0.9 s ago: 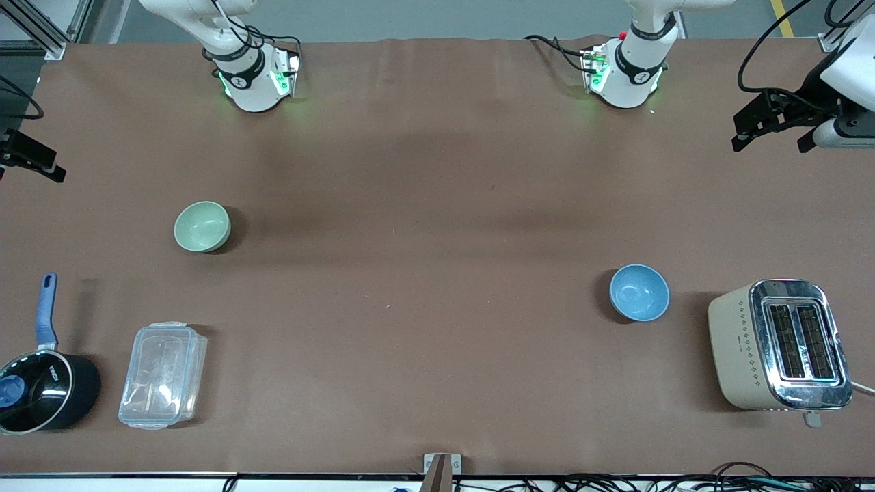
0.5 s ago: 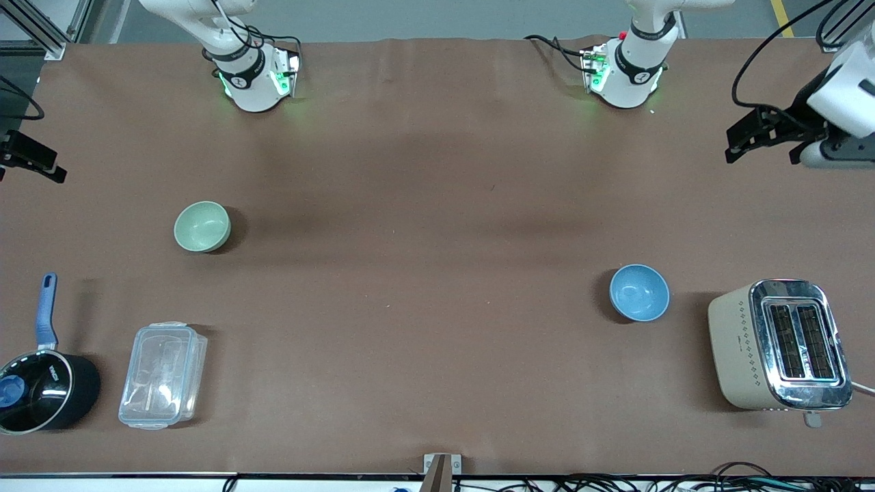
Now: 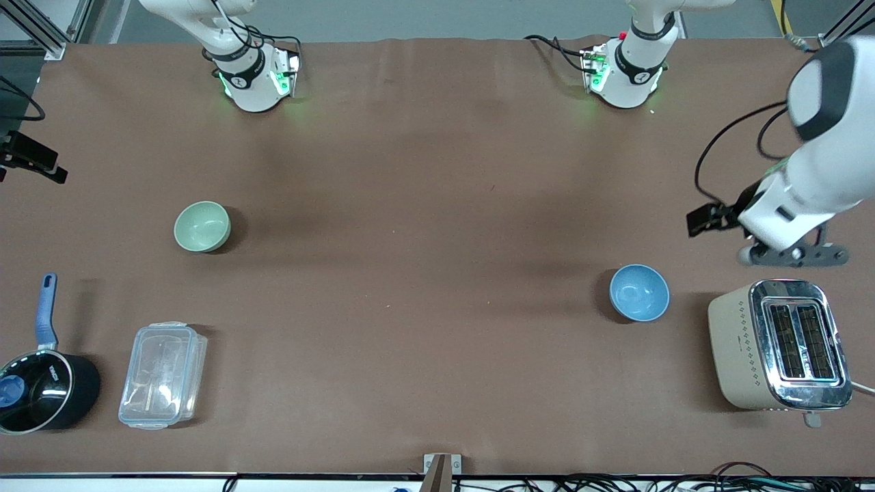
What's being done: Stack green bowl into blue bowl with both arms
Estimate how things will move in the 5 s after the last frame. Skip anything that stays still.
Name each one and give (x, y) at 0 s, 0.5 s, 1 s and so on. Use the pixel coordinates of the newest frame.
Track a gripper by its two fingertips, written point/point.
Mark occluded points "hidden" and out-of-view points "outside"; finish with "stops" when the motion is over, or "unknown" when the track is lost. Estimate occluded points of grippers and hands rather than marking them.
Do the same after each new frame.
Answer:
green bowl: (202, 227) (202, 227) (202, 227) (202, 227) (202, 227) (202, 227) (202, 227) (202, 234) (194, 238) (241, 248) (322, 246)
blue bowl: (638, 292) (638, 292) (638, 292) (638, 294) (616, 291) (539, 273) (443, 245) (407, 242) stops
robot's left gripper: (692, 234)/(743, 234) (665, 277)/(707, 277) (656, 291)/(691, 289) (663, 295)/(675, 295) (652, 297)/(654, 297) (557, 270)/(559, 270) (466, 241)/(468, 240) (431, 238)/(433, 238) (421, 249)/(442, 244) (502, 283)/(542, 264) (622, 261)/(674, 247)
robot's right gripper: (8, 178)/(65, 179) (21, 189)/(75, 191) (55, 218)/(99, 222) (106, 236)/(145, 240) (135, 242)/(170, 245) (153, 236)/(184, 239) (167, 234)/(191, 236) (181, 234)/(184, 234) (169, 237)/(171, 237) (216, 244)/(217, 245) (311, 239)/(313, 240)

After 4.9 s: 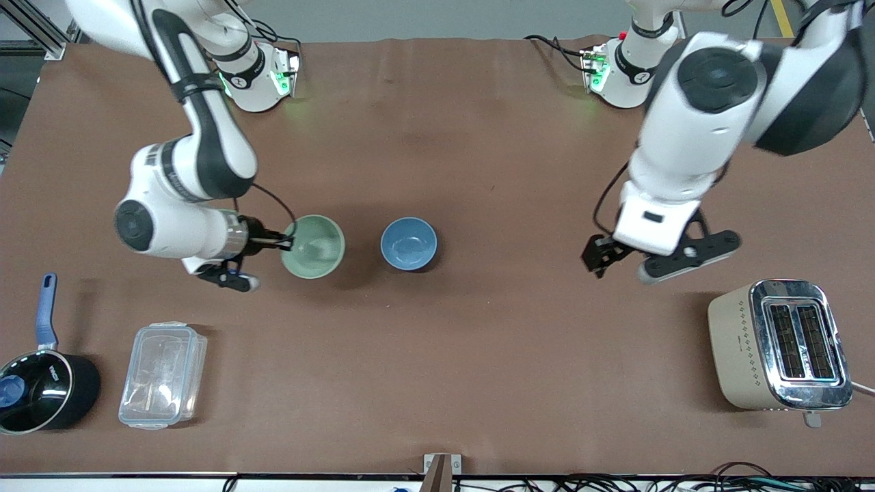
green bowl: (312, 247) (350, 242) (387, 236) (408, 235) (408, 241) stops
robot's left gripper: (598, 274)/(647, 256) (694, 222)/(753, 218) (712, 173)/(771, 171) (714, 156)/(772, 154) (732, 145)/(792, 146) (746, 155)/(806, 155) (739, 158)/(800, 160) (739, 154)/(799, 156) stops
robot's right gripper: (287, 240)/(289, 241) (358, 236)/(360, 237) (383, 226)/(384, 227) (384, 228)/(385, 228) (383, 233)/(385, 234) (375, 233)/(393, 236) (327, 231)/(362, 242) (215, 230)/(253, 240) (95, 219)/(138, 228) (27, 180)/(76, 186) outside/(22, 135)

